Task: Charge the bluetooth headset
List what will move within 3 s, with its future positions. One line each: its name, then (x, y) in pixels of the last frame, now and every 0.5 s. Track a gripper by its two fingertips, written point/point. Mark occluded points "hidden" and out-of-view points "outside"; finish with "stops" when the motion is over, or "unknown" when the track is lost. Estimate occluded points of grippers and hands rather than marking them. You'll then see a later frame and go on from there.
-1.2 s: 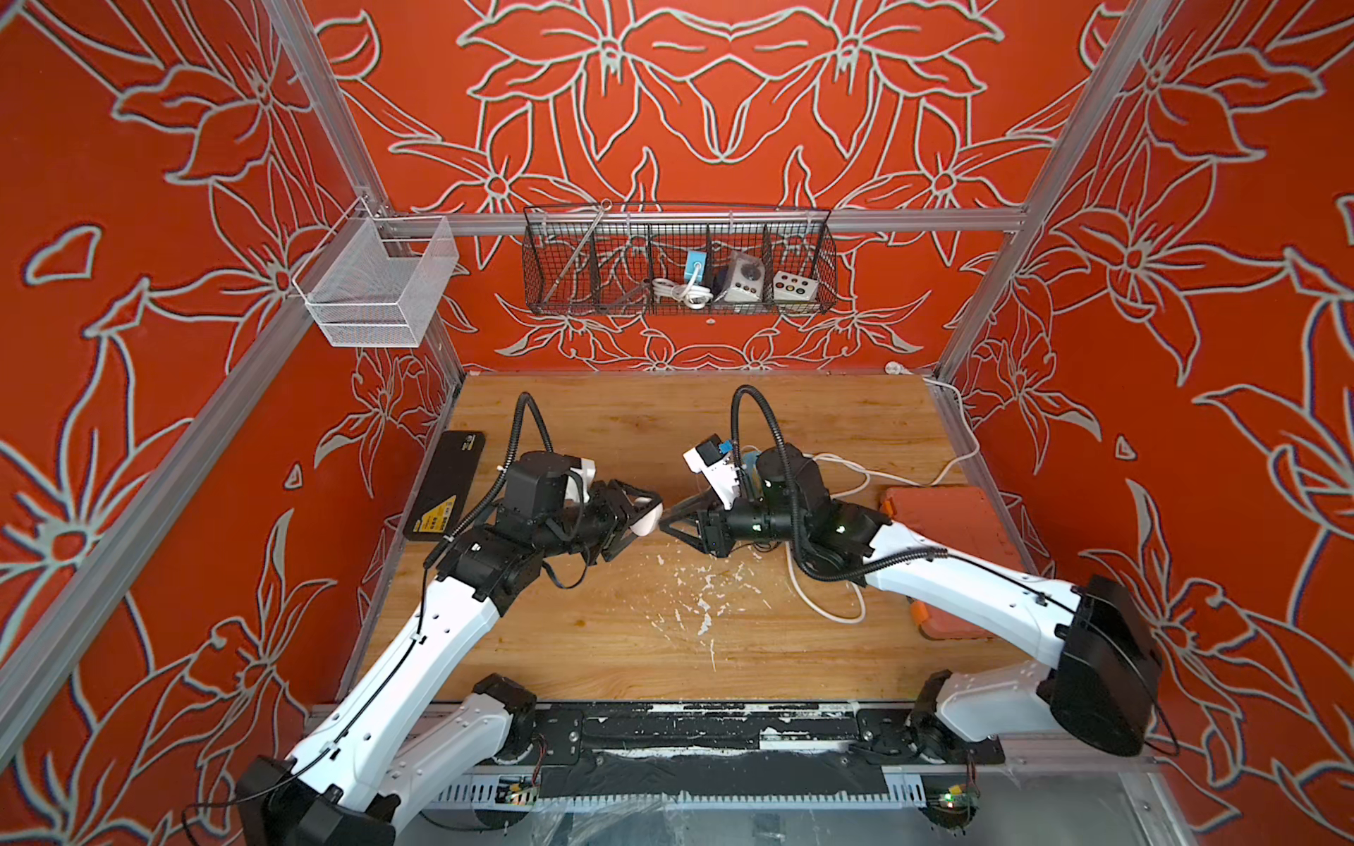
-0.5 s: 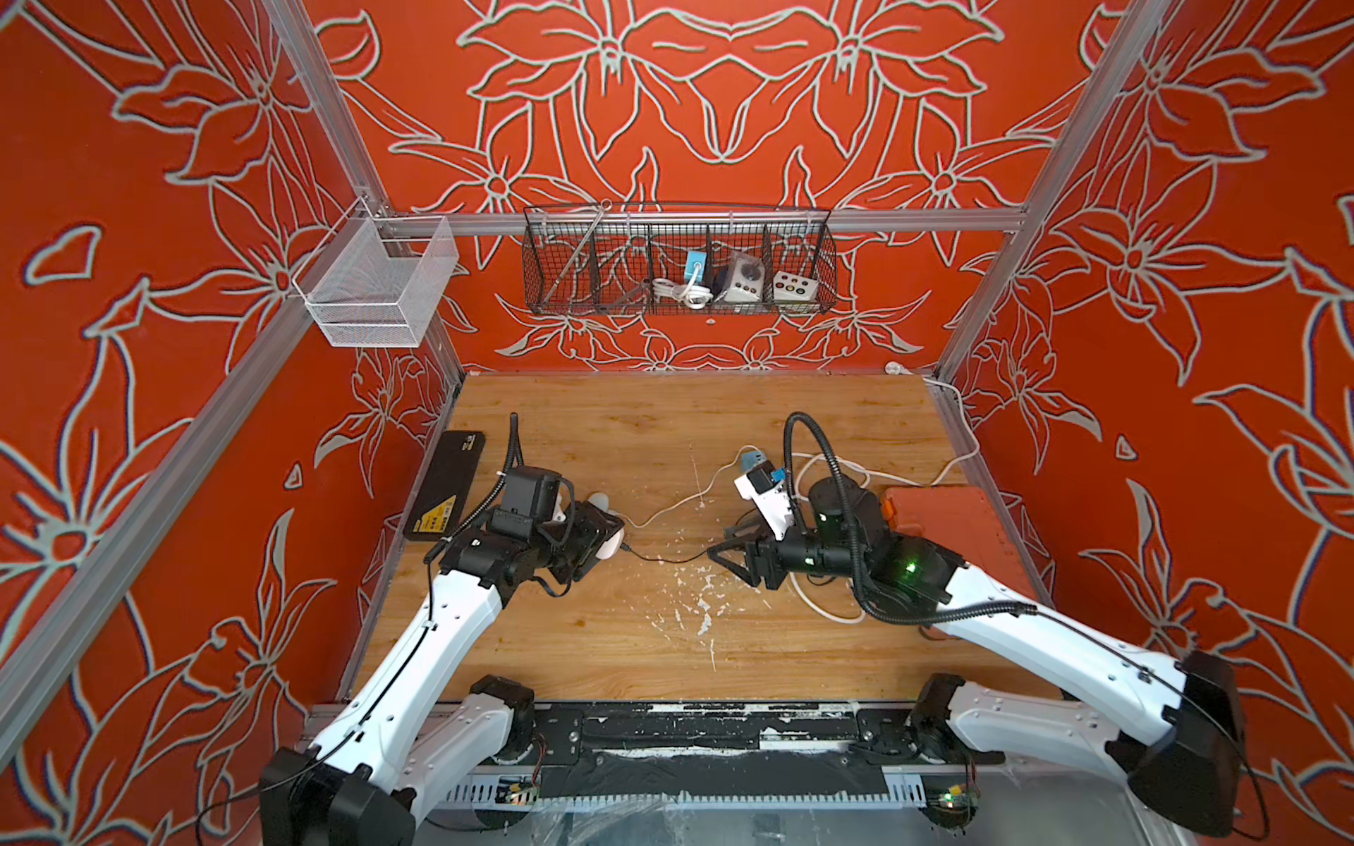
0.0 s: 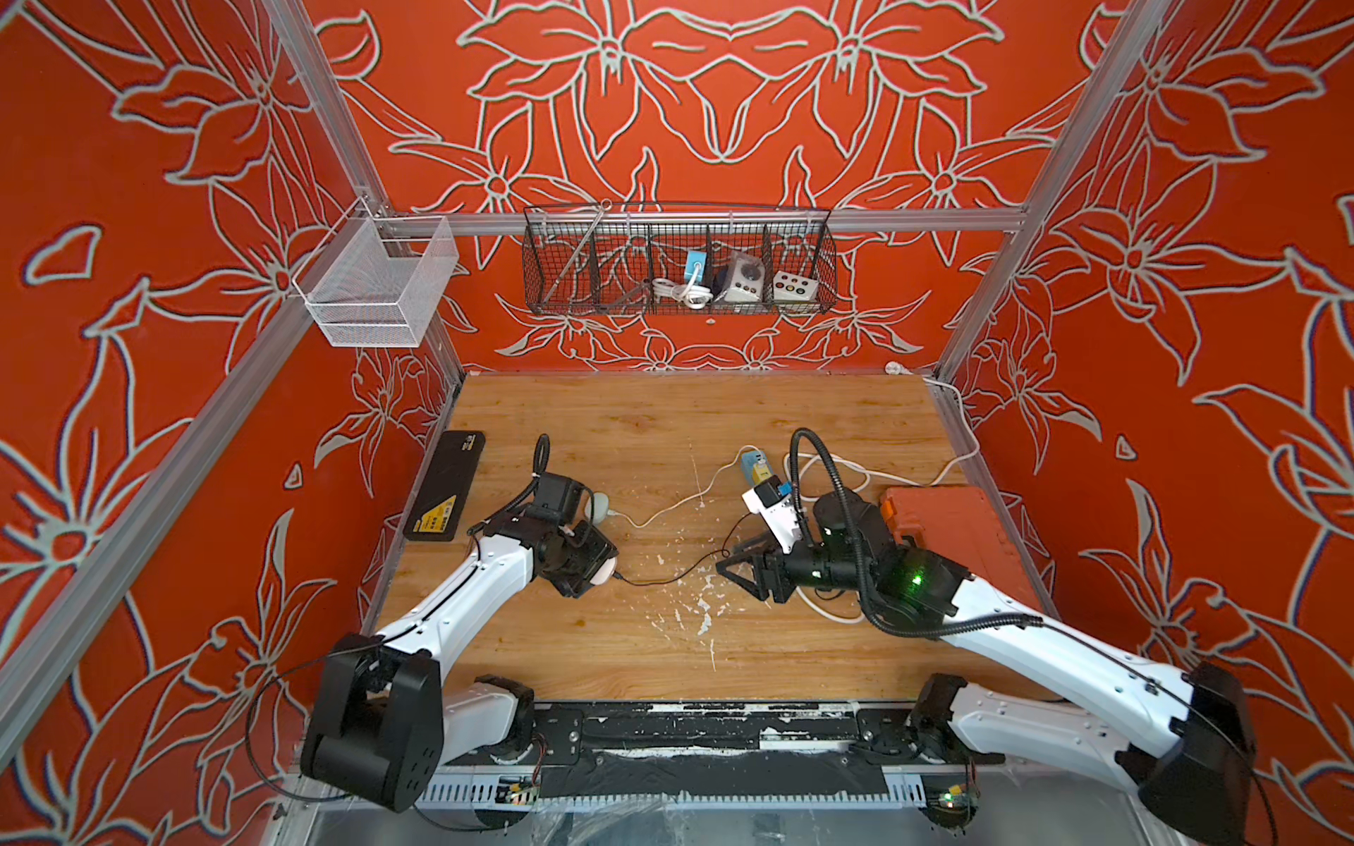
robot's left gripper: (595, 579)/(614, 555) (595, 591)/(615, 568) (577, 598)/(615, 558) (548, 537)/(595, 504) (510, 506)/(566, 493) (505, 515)/(554, 506) (516, 506)/(566, 499)
robot's right gripper: (717, 568)/(733, 552) (720, 566)/(736, 551) (724, 566)/(741, 551) (756, 520)/(803, 502) (846, 477)/(906, 478) (875, 500)/(931, 503) (878, 493)/(933, 498)

